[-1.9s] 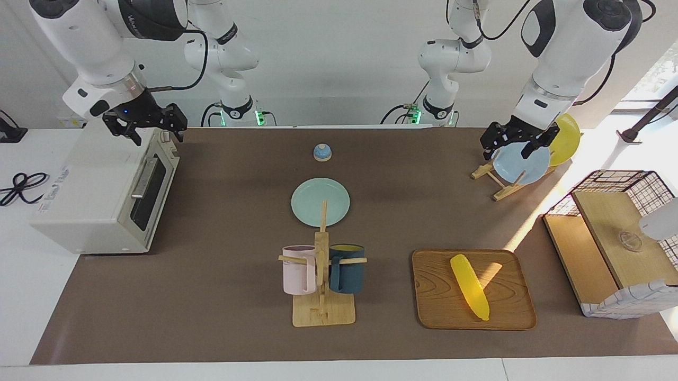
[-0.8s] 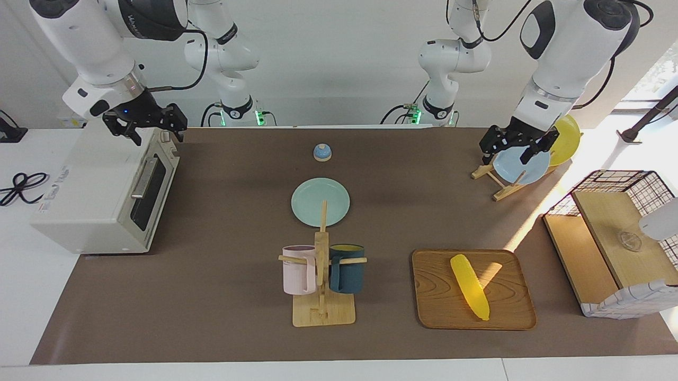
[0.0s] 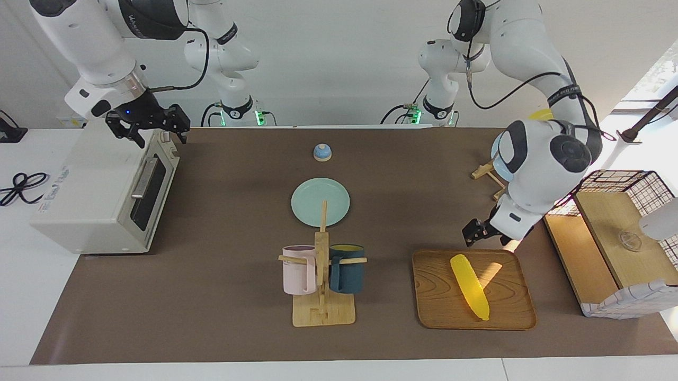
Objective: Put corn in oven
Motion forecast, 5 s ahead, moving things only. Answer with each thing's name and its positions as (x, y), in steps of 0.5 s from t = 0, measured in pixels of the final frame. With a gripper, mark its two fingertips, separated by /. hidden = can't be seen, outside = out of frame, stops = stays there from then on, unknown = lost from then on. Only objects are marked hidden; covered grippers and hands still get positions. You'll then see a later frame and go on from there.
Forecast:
yellow corn cob: (470, 287) (469, 286) (434, 257) (400, 229) (365, 202) (328, 193) (321, 199) stops
oven door with glass window: (151, 193) (151, 193) (151, 193) (151, 193) (151, 193) (154, 193) (161, 197) (174, 203) (182, 207) stops
robot's left gripper: (467, 264)/(499, 262) (461, 294)/(491, 293) (463, 290)/(481, 289) (419, 244)/(437, 242) (345, 207)/(363, 206) (313, 203)/(329, 204) (311, 207)/(328, 208) (326, 207)/(354, 208) (404, 190)/(436, 191) (471, 167)/(505, 166) (481, 150)/(516, 148)
robot's right gripper: (149, 149)/(187, 145) (165, 163)/(198, 160) (158, 168)/(163, 168) (150, 173)/(150, 173) (147, 176)/(147, 176) (151, 178)/(151, 178) (181, 186)/(181, 186) (203, 198)/(203, 198) (214, 207)/(214, 207) (216, 211)/(217, 211) (227, 211)/(242, 209)

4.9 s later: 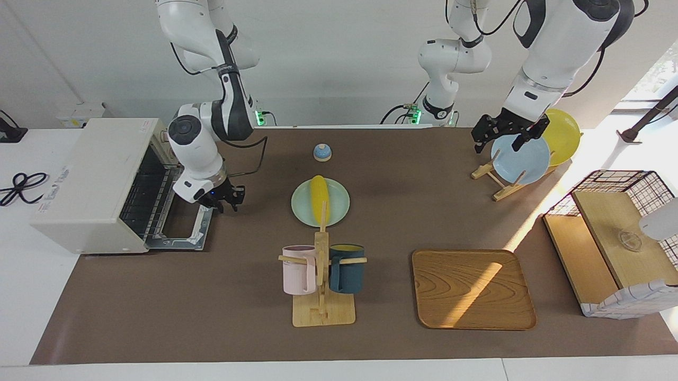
yellow corn cob: (319, 200) (319, 200) (319, 200) (317, 202) (292, 205) (255, 205) (203, 196) (155, 191) (144, 192) (146, 190) (153, 188)
pale green plate: (320, 202) (320, 202) (320, 202) (318, 203) (297, 207) (263, 207) (212, 199) (165, 195) (152, 194) stops
robot's right gripper: (222, 211)/(233, 210) (287, 199)/(318, 199) (332, 209)/(359, 210) (339, 214)/(348, 214) (335, 210)/(337, 210) (293, 204)/(294, 204) (233, 195)/(233, 195) (192, 191)/(193, 191) (172, 192)/(173, 192) (166, 194)/(180, 194) (176, 197)/(192, 197)

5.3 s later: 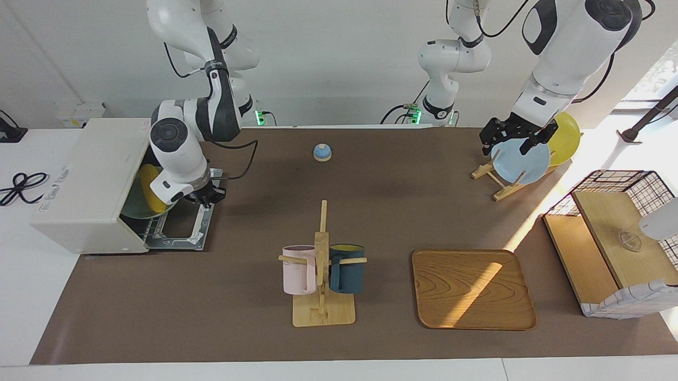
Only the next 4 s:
oven door with glass window: (184, 208) (184, 208) (183, 208) (177, 203) (163, 197) (151, 193) stops
robot's right gripper: (204, 205)/(208, 205) (223, 211)/(223, 211) (215, 210)/(215, 210) (205, 200)/(206, 200) (147, 176)/(147, 176) (137, 168)/(149, 169) (131, 144)/(170, 141) (134, 140)/(172, 137) (139, 140)/(178, 137)

